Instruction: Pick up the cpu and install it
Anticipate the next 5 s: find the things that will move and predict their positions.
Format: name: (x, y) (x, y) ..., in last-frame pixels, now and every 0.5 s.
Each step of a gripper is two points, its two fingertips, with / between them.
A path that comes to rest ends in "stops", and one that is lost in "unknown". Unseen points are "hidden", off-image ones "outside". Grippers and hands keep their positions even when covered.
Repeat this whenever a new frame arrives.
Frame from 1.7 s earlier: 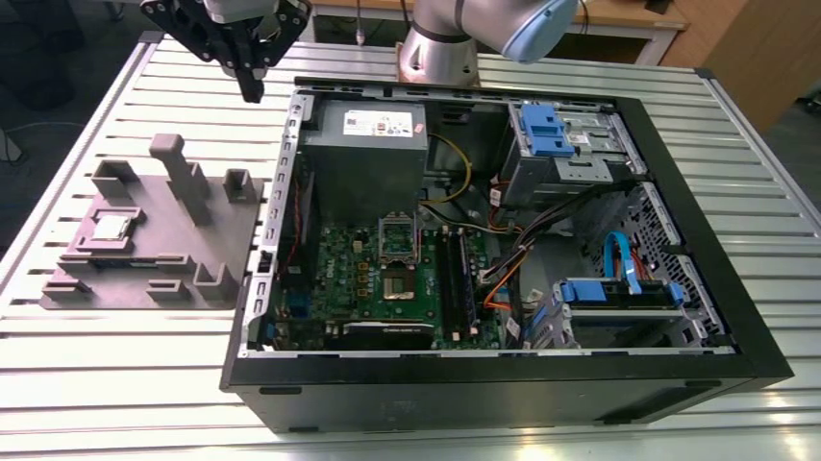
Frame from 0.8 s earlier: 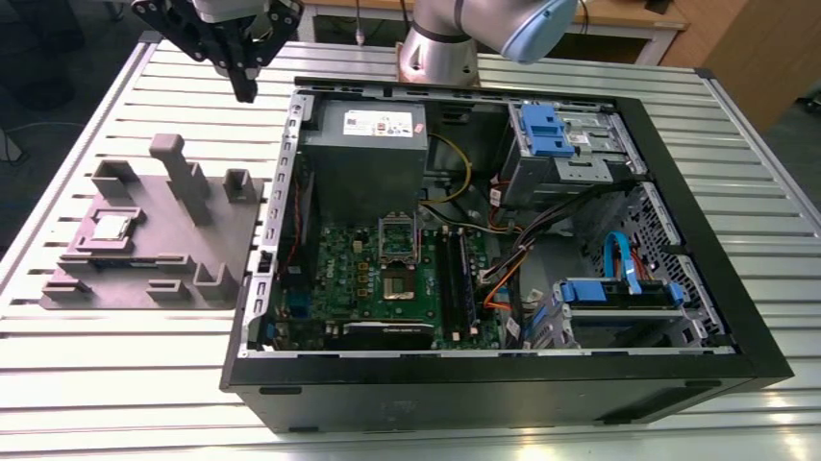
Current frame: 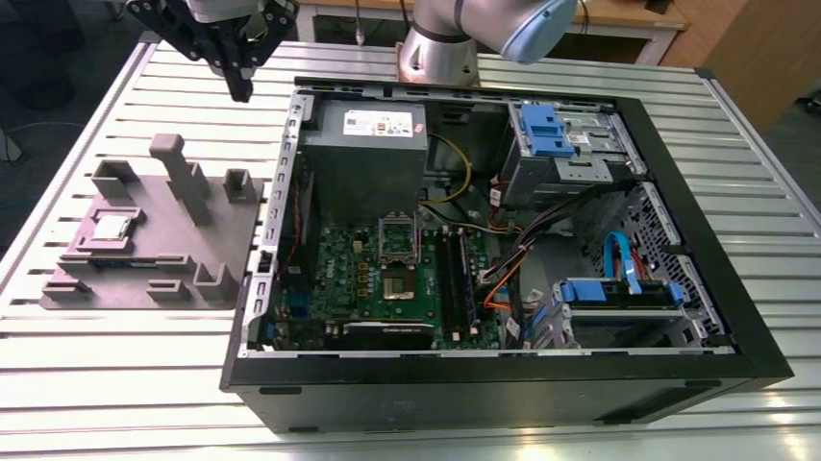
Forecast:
gripper: (243, 102)/(243, 102) (236, 102)/(235, 102) (231, 102)/(230, 102) (227, 102)/(227, 102) (224, 102)/(224, 102) (222, 102)/(221, 102) (219, 103)/(219, 102) (216, 103)/(216, 103) (213, 103)/(213, 103) stops

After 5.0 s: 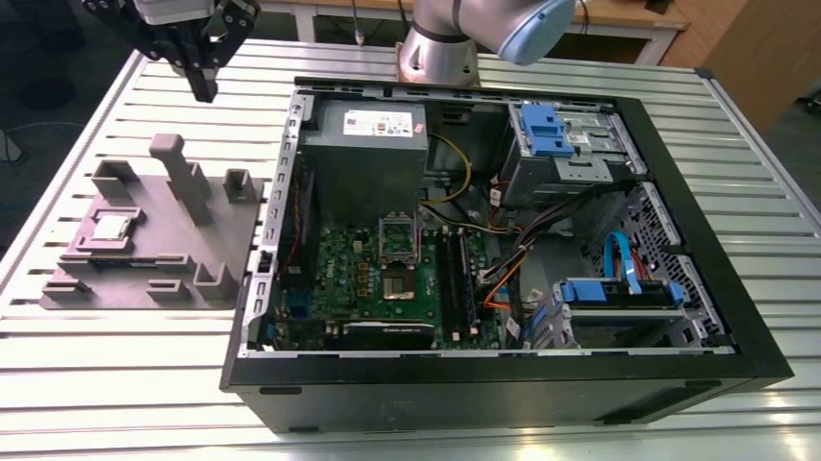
gripper: (207, 103)/(207, 103) (204, 103)/(203, 103) (200, 103)/(200, 103) (197, 103)/(197, 103) (195, 103)/(195, 103) (193, 103)/(193, 103) (190, 103)/(190, 103) (186, 103)/(186, 103) stops

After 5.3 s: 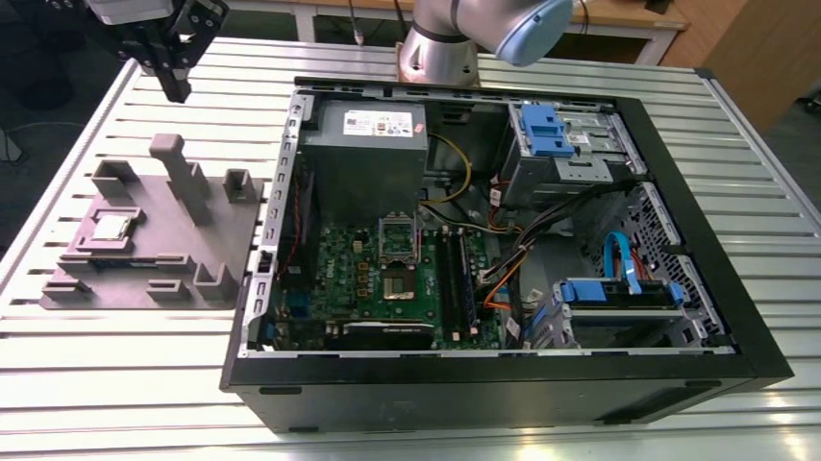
gripper: (180, 104)/(180, 104) (179, 104)/(179, 104) (178, 104)/(177, 104) (176, 104)/(176, 104) (175, 104)/(175, 104) (173, 104)/(173, 104) (171, 104)/(171, 104) (167, 104)/(166, 104) (159, 105)/(159, 105) (156, 105)/(156, 105) (148, 106)/(147, 106)

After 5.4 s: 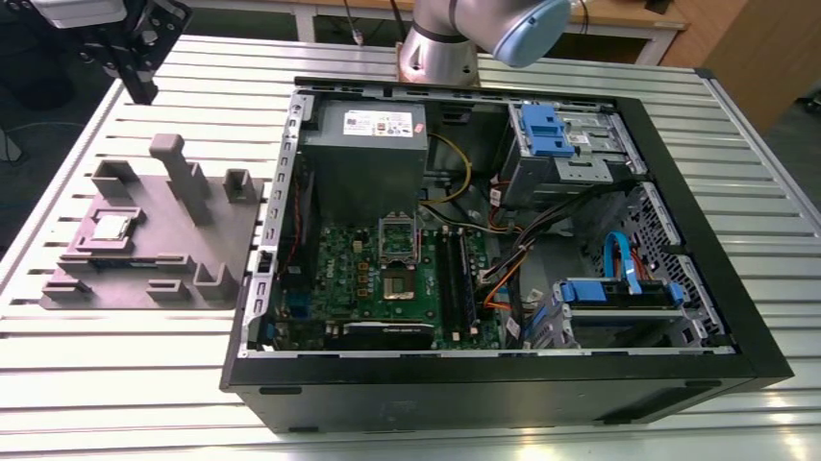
gripper: (147, 106)/(147, 106) (145, 106)/(145, 106) (144, 106)/(144, 106) (142, 106)/(142, 106) (140, 106)/(139, 106) (137, 106)/(137, 106) (134, 106)/(134, 106) (129, 107)/(129, 107) (123, 107)/(123, 107) (116, 107)/(116, 107) (109, 107)/(109, 107)

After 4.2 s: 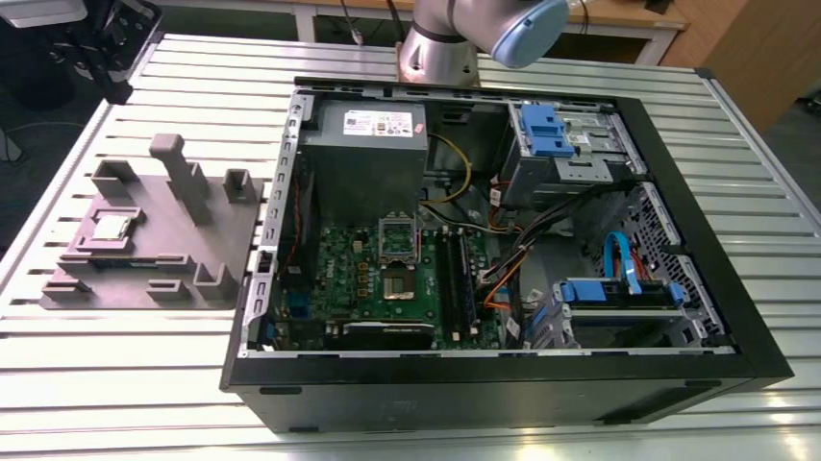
gripper: (120, 107)/(120, 107) (113, 107)/(113, 107) (107, 107)/(107, 107) (101, 107)/(101, 107) (96, 107)/(95, 107) (90, 107)/(89, 107) (84, 107)/(83, 107) (75, 107)/(75, 107) (62, 107)/(61, 107) (49, 107)/(49, 107) (34, 107)/(33, 107)

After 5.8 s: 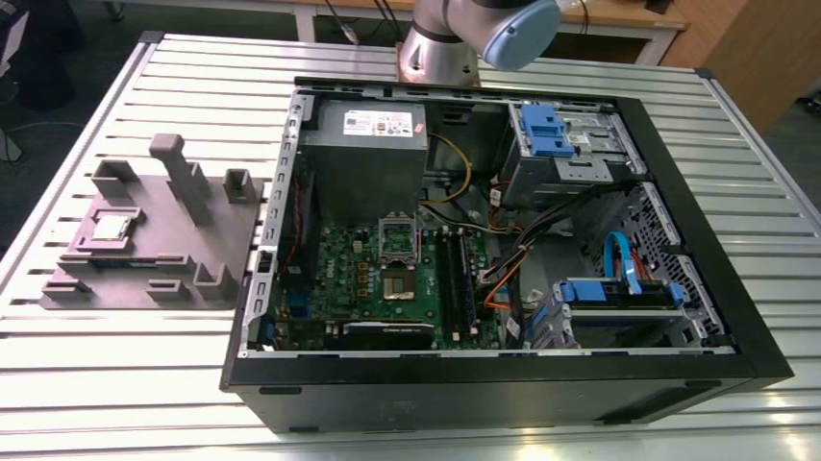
gripper: (6, 107)/(6, 107) (4, 107)/(3, 107) (3, 107)/(3, 107) (4, 107)/(3, 107) (16, 108)/outside (26, 108)/outside (29, 108)/outside (30, 109)/outside (30, 110)/outside stops

